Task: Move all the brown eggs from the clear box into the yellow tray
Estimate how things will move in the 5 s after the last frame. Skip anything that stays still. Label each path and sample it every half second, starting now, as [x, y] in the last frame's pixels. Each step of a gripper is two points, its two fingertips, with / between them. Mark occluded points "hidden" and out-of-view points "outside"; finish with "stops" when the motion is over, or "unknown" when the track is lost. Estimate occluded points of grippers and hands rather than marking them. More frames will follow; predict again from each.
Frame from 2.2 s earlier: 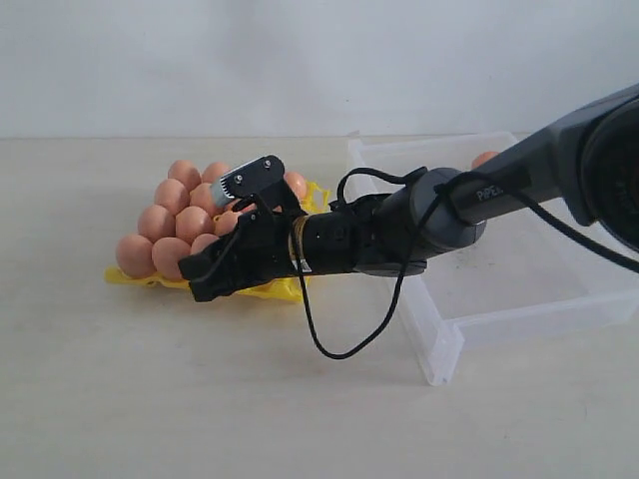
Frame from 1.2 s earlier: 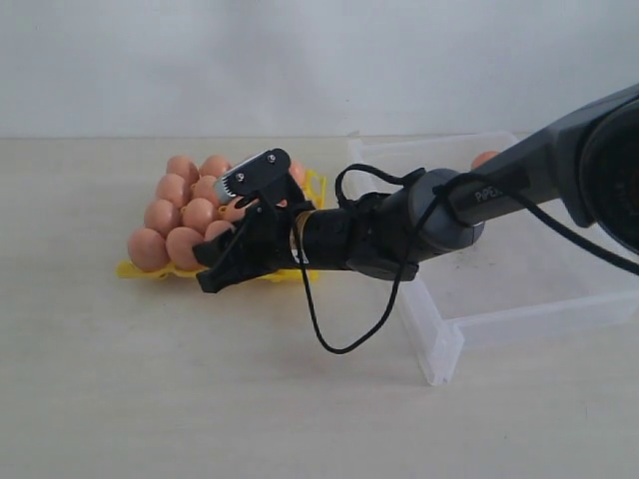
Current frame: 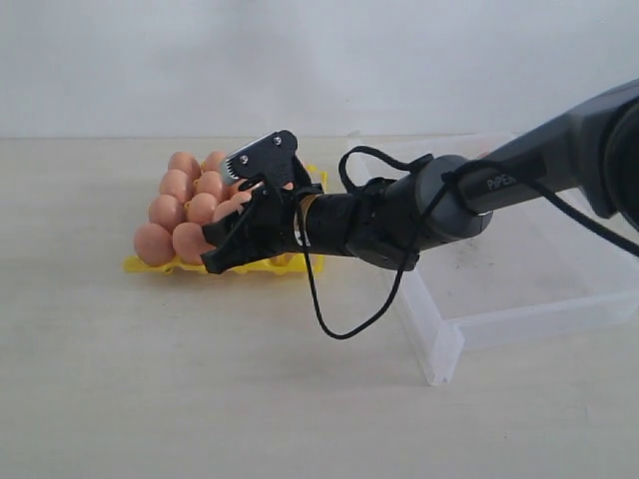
brown egg: [231, 220] [232, 217] [234, 217] [237, 221] [238, 230] [239, 239] stops
clear plastic box: [489, 245] [489, 245] [489, 245] [489, 245] [489, 245] [489, 245] [490, 244] [491, 242] [494, 237] [496, 231] [499, 226]
robot's right gripper: [210, 232]/[238, 214] [213, 228]/[241, 211] [212, 229]/[241, 212] [210, 239]/[257, 211] [220, 182]/[271, 148] [498, 163]/[499, 162] [455, 139]/[489, 151] [464, 144]/[500, 161] [490, 151]/[529, 164] [489, 157]/[522, 168] [453, 175]/[483, 165]

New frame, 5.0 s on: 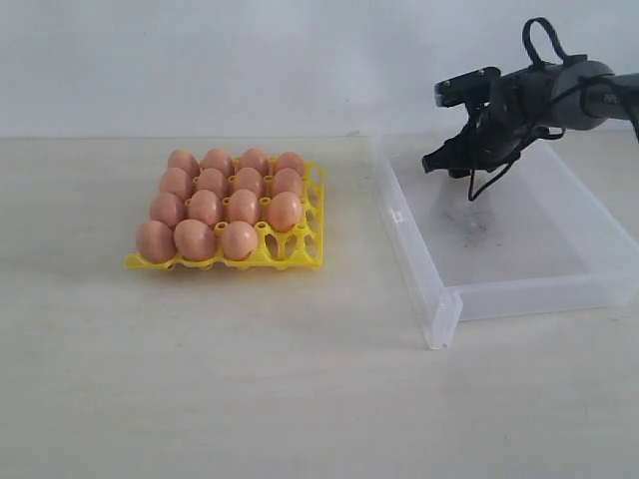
brown egg: hidden hidden [466, 160] [468, 162] [459, 171] [447, 182] [440, 191] [450, 196] [449, 195] [447, 183] [363, 121]
robot's right gripper: [453, 175]/[483, 165] [434, 188]/[490, 176] [431, 154]/[484, 179] [437, 146]/[491, 165] [431, 138]/[436, 141] [400, 179]/[440, 186] [415, 188]/[458, 189] [414, 184]/[451, 189] [429, 197]/[457, 197] [412, 169]/[440, 174] [349, 102]/[375, 103]

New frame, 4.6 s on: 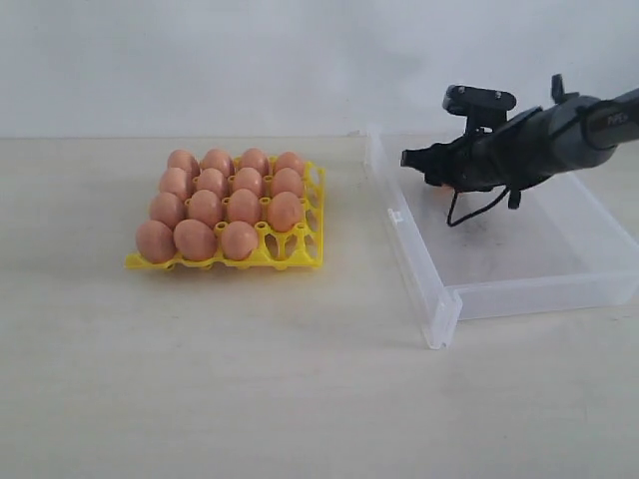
brown egg: [240, 241] [240, 241] [240, 241] [241, 236] [248, 230] [258, 223] stops
brown egg: [448, 180] [342, 107] [251, 235] [269, 228] [284, 222] [297, 218] stops
yellow egg tray: [235, 218] [235, 218] [235, 218] [237, 215] [240, 211] [245, 207] stops
robot's right gripper: [431, 171]/[460, 174] [318, 105]/[341, 106] [236, 245]/[256, 231] [252, 236]/[273, 219] [264, 234]/[295, 213] [274, 171]/[305, 152] [301, 210]/[301, 210] [267, 237]/[267, 237] [393, 83]/[394, 83] [612, 144]/[613, 144] outside

